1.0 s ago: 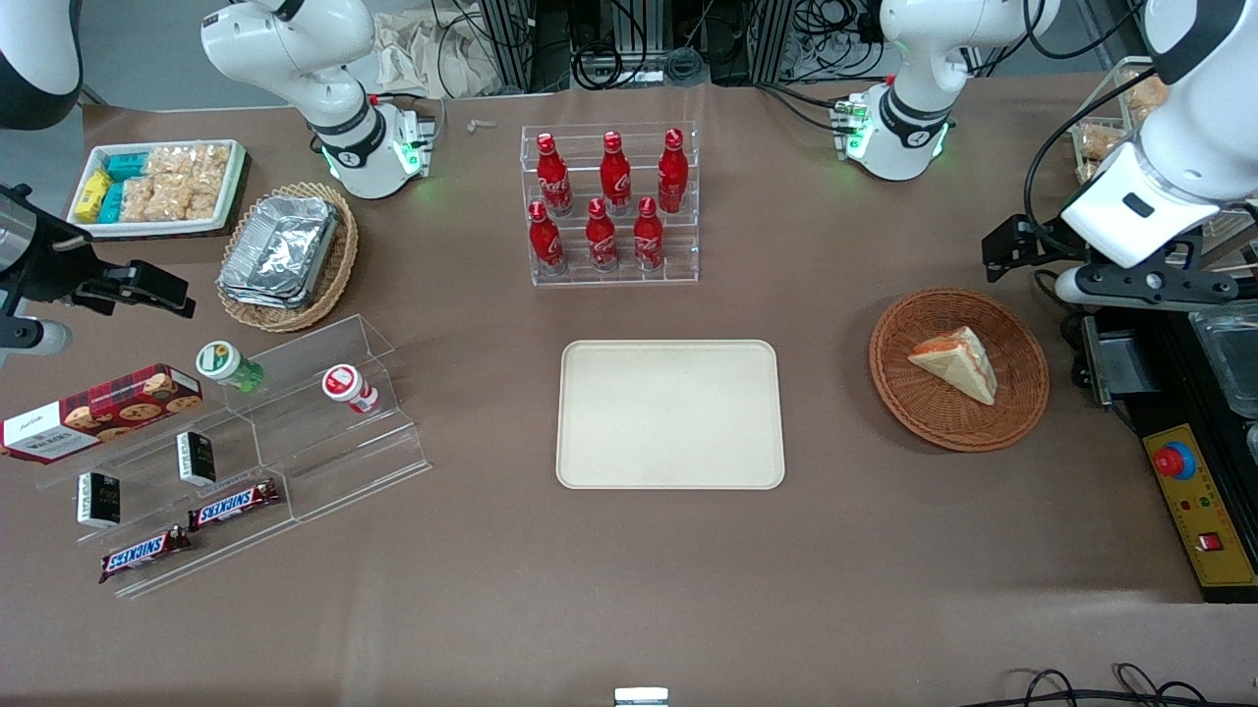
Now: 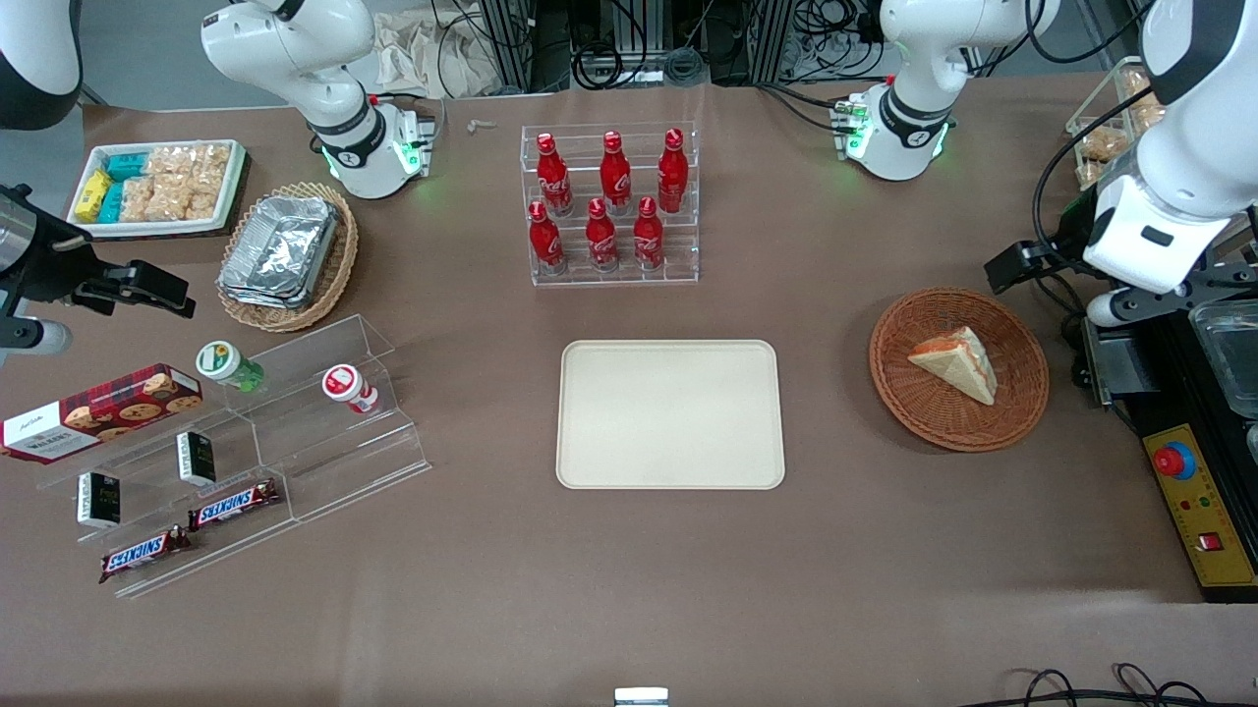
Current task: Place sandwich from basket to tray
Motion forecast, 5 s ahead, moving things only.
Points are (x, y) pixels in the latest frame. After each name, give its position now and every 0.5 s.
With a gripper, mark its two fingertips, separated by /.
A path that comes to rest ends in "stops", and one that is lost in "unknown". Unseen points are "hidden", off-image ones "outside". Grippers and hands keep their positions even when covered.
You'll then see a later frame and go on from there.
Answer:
gripper: (995, 289)/(1068, 269) (988, 305)/(1051, 274) (974, 324)/(1026, 289) (977, 338)/(1021, 300) (967, 359)/(1001, 317) (958, 372)/(987, 328) (957, 372)/(984, 327) (953, 373)/(979, 328) (954, 368)/(970, 340) (968, 367)/(979, 352) (962, 346)/(973, 340)

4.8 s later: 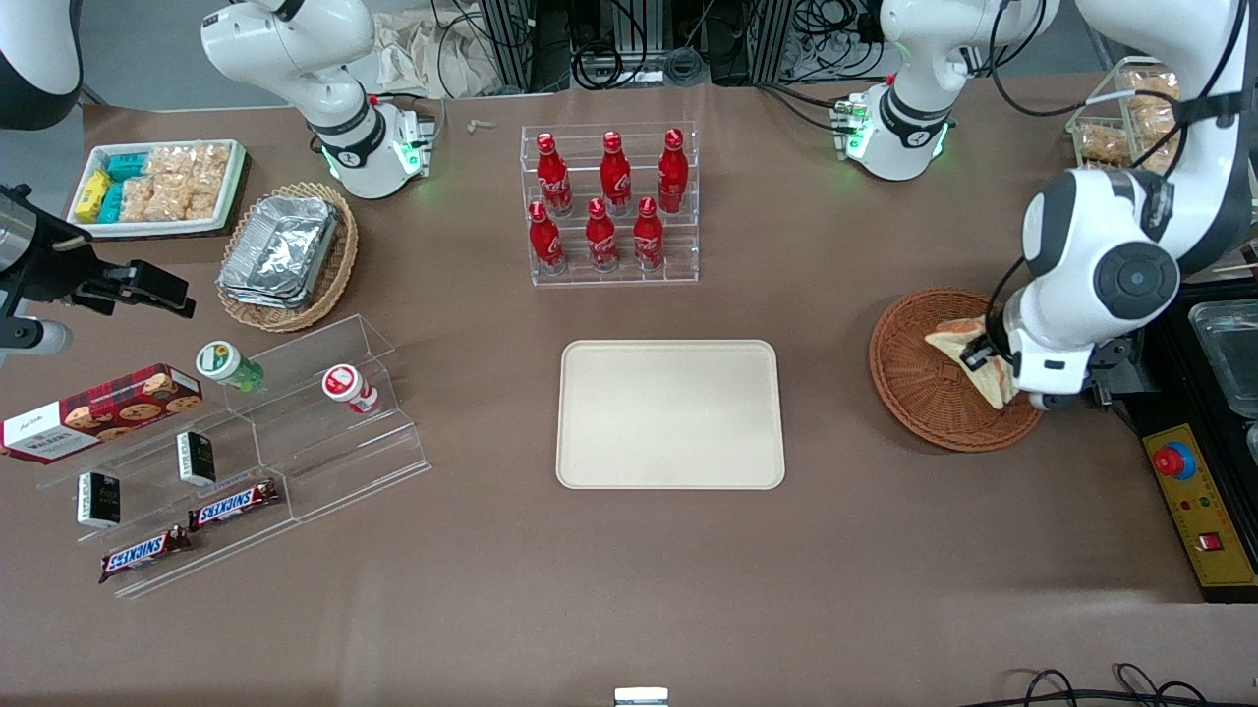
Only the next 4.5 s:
triangular sandwich: (975, 359) (910, 365) (836, 376) (788, 384) (758, 395) (748, 408) stops
gripper: (976, 350)/(986, 342) (903, 344)/(916, 341) (833, 350)/(846, 349) (773, 356)/(785, 357) (747, 372)/(758, 373) (746, 396)/(757, 397) (732, 396)/(768, 398) (732, 401)/(789, 401) (771, 390)/(838, 388) (935, 341)/(1010, 346)

